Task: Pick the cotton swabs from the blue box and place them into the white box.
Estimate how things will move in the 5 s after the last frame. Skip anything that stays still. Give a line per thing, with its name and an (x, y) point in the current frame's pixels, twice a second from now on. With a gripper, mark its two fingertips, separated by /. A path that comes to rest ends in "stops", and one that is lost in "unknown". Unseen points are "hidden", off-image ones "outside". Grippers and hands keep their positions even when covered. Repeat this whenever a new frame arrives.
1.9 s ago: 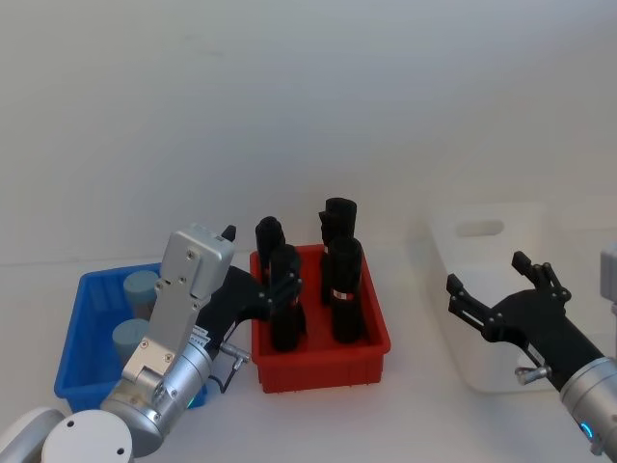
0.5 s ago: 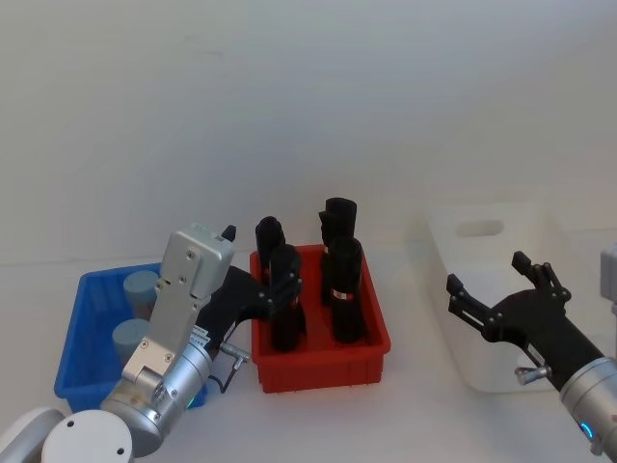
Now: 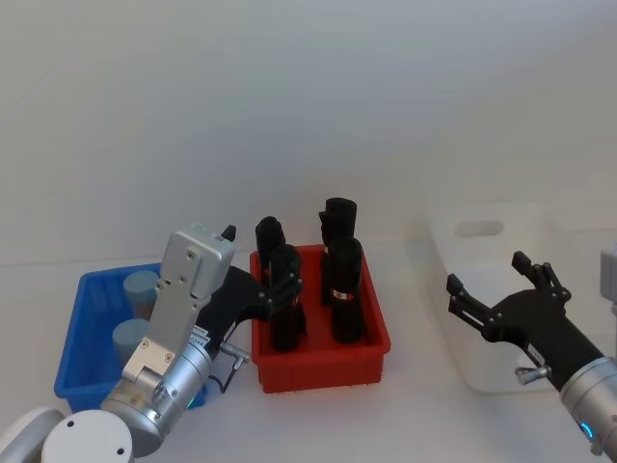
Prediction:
cotton swab jar with blue lid: (135, 349) hidden hidden hidden (135, 349) (134, 349) (133, 349) (132, 348) (129, 347) (131, 331) (153, 287)
robot's left gripper: (231, 234)/(293, 263) (225, 231)/(287, 258) (189, 242)/(251, 261) (140, 271)/(201, 282) (118, 293)/(177, 301) (110, 309)/(167, 313) (99, 323)/(155, 326) (93, 330)/(149, 331) (105, 329)/(143, 329) (109, 307)/(146, 308) (134, 256)/(172, 263)

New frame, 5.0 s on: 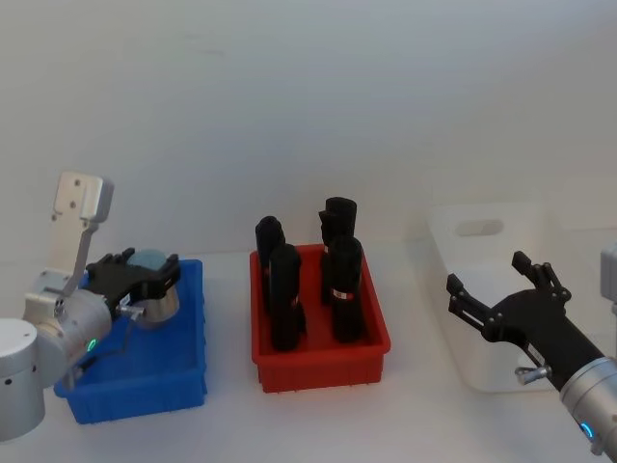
cotton swab jar with blue lid: (153, 287) (193, 260) (221, 254) (234, 252) (238, 251) (241, 251) (242, 251) (242, 251) (242, 248) (243, 245) (243, 241)
robot's left gripper: (134, 256)/(172, 263) (178, 228)/(215, 241) (213, 219)/(249, 234) (224, 217)/(260, 232) (228, 216)/(263, 233) (228, 216)/(264, 232) (228, 216)/(264, 232) (228, 216)/(264, 232) (228, 216)/(264, 232) (227, 215)/(263, 231) (220, 213)/(273, 237)
robot's right gripper: (451, 280)/(514, 257) (451, 280)/(514, 257) (451, 280)/(514, 257) (432, 287)/(493, 260) (375, 309)/(430, 274) (296, 323)/(344, 282) (249, 309)/(296, 269) (230, 292)/(277, 254) (224, 280)/(262, 251) (224, 269)/(254, 248) (224, 264)/(254, 243)

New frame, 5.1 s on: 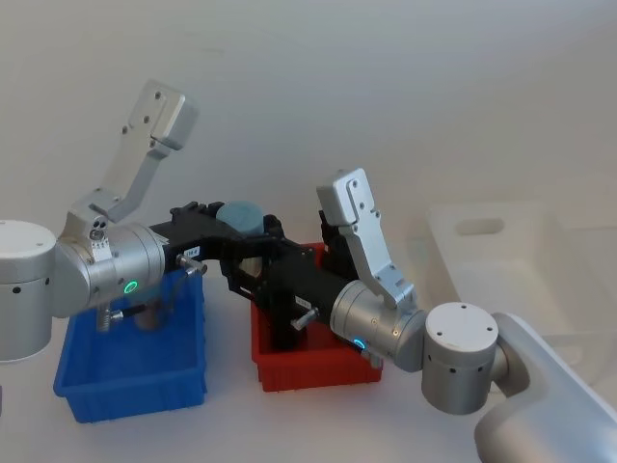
cotton swab jar with blue lid: (243, 241) (254, 241) (295, 241) (367, 235) (449, 232) (496, 258) (482, 313) (469, 312) (467, 312) (467, 310) hidden
robot's left gripper: (219, 213)/(273, 237) (219, 212)/(273, 237) (219, 212)/(273, 237) (219, 212)/(273, 237) (219, 212)/(273, 237) (219, 212)/(273, 237) (219, 212)/(273, 237) (219, 212)/(273, 237) (220, 213)/(274, 238) (222, 217)/(277, 244) (225, 221)/(283, 251)
robot's right gripper: (224, 264)/(254, 243) (234, 264)/(265, 243) (276, 262)/(309, 245) (346, 254)/(382, 239) (437, 246)/(476, 237) (493, 254)/(532, 249) (483, 268)/(536, 260) (478, 269)/(534, 261) (476, 269)/(534, 260) (465, 273)/(525, 257) (452, 279)/(515, 257)

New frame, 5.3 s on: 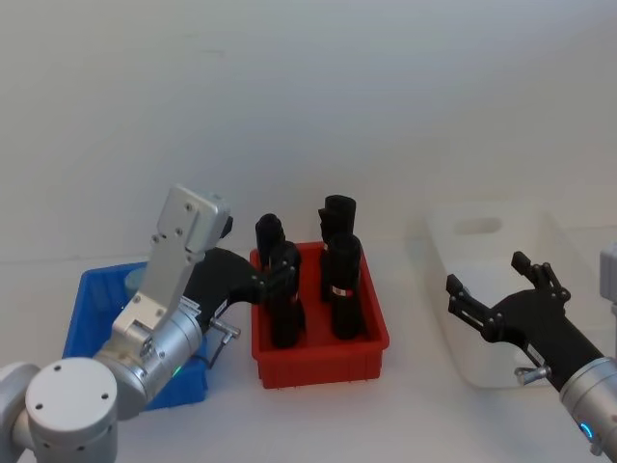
robot's right gripper: (451, 280)/(514, 258) (451, 280)/(514, 257) (451, 280)/(514, 257) (451, 280)/(514, 257) (444, 278)/(505, 255) (422, 277)/(476, 252) (391, 277)/(438, 250) (364, 278)/(406, 249) (338, 280)/(377, 250) (328, 279)/(366, 249) (327, 272)/(358, 248)

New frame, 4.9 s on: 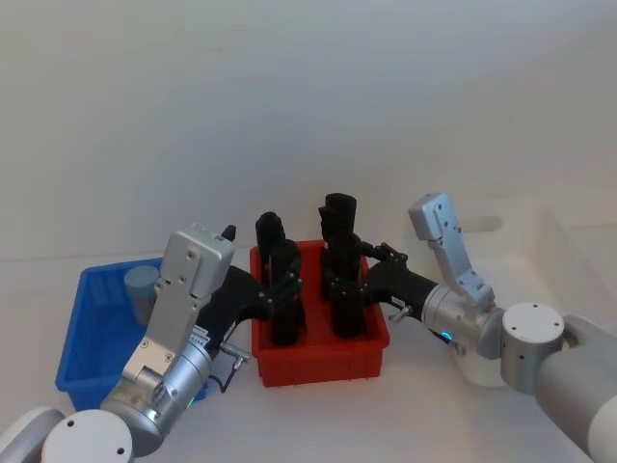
black trash bag roll: (345, 287) (344, 285) (346, 272) (353, 243) (366, 220) (401, 199) (472, 199) (533, 218) (551, 264) (542, 299) (530, 287)
robot's right gripper: (326, 274)/(360, 247) (333, 264)/(351, 250) (338, 249)/(353, 238) (348, 218)/(362, 210) (362, 197)/(376, 189) (402, 175)/(418, 167) (475, 166)/(494, 161) (538, 193)/(558, 189) (548, 218)/(583, 211) (541, 228)/(603, 216) (542, 229)/(605, 216)

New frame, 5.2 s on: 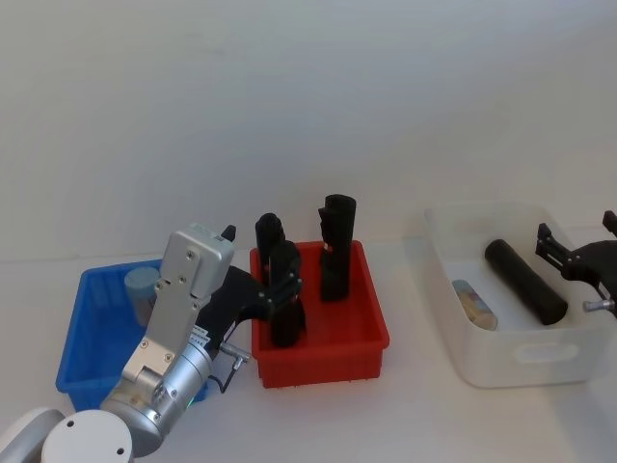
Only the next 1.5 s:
black trash bag roll: (525, 282) (520, 284) (515, 286) (511, 288)

